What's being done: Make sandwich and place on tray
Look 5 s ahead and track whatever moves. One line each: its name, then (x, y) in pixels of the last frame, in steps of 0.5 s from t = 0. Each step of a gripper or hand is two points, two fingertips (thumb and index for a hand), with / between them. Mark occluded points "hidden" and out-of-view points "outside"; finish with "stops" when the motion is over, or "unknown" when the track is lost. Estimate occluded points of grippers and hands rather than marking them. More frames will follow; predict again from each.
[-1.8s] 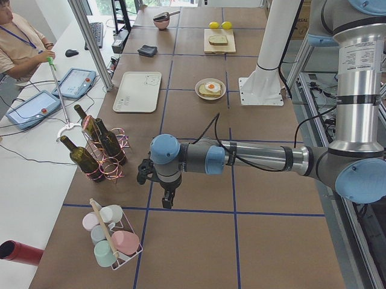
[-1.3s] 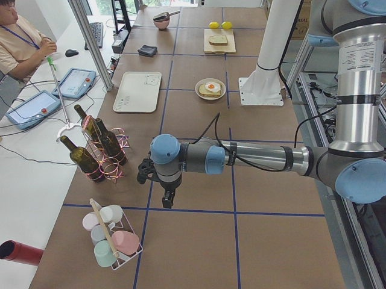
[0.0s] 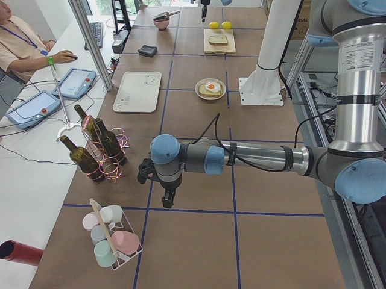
hand (person's left, farther from camera) on the left: (48, 45)/(50, 49) (48, 45)/(50, 49) (48, 45)/(50, 49) (48, 46)/(51, 49) (48, 45)/(50, 49) (48, 44)/(50, 49) (68, 34)/(73, 34) (81, 29)/(88, 26) (86, 30)/(93, 27) (92, 29)/(99, 26) (92, 29)/(100, 26)
robot's right gripper: (204, 24)/(203, 21) (211, 30)/(211, 27) (216, 31)/(215, 29) (215, 36)/(214, 34) (215, 39)/(214, 37) (217, 39)/(216, 37) (217, 38)/(217, 37) (218, 39)/(217, 38) stops

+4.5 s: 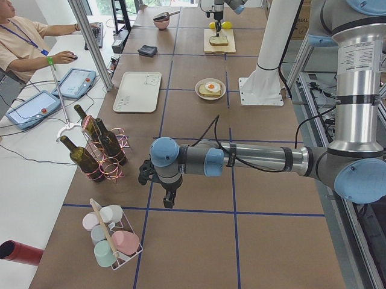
plain bread slice: (218, 40) (219, 41) (216, 45) (206, 56) (207, 74) (210, 82) (211, 84) stops
hand (person's left, farther from camera) on the left: (92, 29)/(99, 27) (92, 29)/(100, 26) (89, 28)/(96, 25) (80, 26)/(85, 23) outside outside outside outside outside outside outside
robot's left gripper: (172, 203)/(177, 183) (172, 204)/(177, 183) (172, 204)/(177, 183) (172, 204)/(177, 183) (172, 204)/(177, 183) (172, 204)/(178, 183) (172, 205)/(178, 184) (173, 205)/(178, 184) (168, 201)/(175, 181) (154, 183)/(165, 166) (141, 160)/(156, 146)
robot's right gripper: (218, 39)/(218, 39) (219, 38)/(219, 38) (214, 41)/(214, 41) (204, 50)/(204, 50) (206, 68)/(206, 69) (212, 76)/(212, 76) (212, 78)/(212, 78) (207, 76)/(207, 75) (197, 64)/(197, 60) (193, 43)/(191, 38) (198, 22)/(196, 18)

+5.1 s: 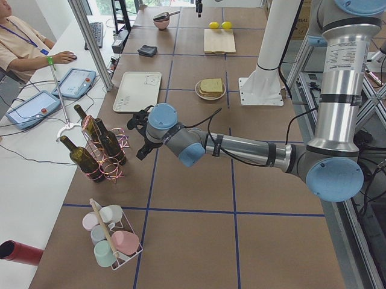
plain bread slice: (211, 85) hidden hidden hidden hidden (211, 85) (211, 84) (207, 81) (193, 76) (173, 77) (154, 78)
round white plate: (210, 89) (210, 89) (210, 89) (210, 89) (210, 89) (210, 89) (211, 87) (207, 84) (193, 80) (174, 81) (155, 81)
bread slice with fried egg: (210, 89) hidden hidden hidden hidden (210, 89) (210, 87) (206, 84) (193, 80) (173, 81) (154, 81)
robot's left gripper: (147, 153)/(161, 139) (176, 127)/(184, 113) (198, 112)/(200, 98) (205, 104)/(205, 96) (209, 101)/(209, 95) (212, 100)/(212, 98) (212, 99)/(212, 98) (210, 95)/(210, 95) (190, 89)/(191, 89) (163, 83)/(163, 83) (145, 85)/(145, 84)
robot's right gripper: (201, 18)/(199, 14) (205, 13)/(204, 8) stops

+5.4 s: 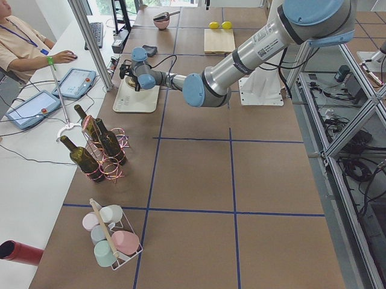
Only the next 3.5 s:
hand (person's left, farther from camera) on the left: outside outside outside (33, 33)/(31, 27) (23, 24)/(21, 19) (13, 16)/(10, 10) stops
robot's left gripper: (138, 91)/(138, 91) (138, 93)/(139, 87) (144, 95)/(148, 83) (163, 97)/(169, 85) (156, 134)/(164, 121) (157, 183)/(166, 165) (171, 208)/(179, 188) (178, 214)/(185, 193)

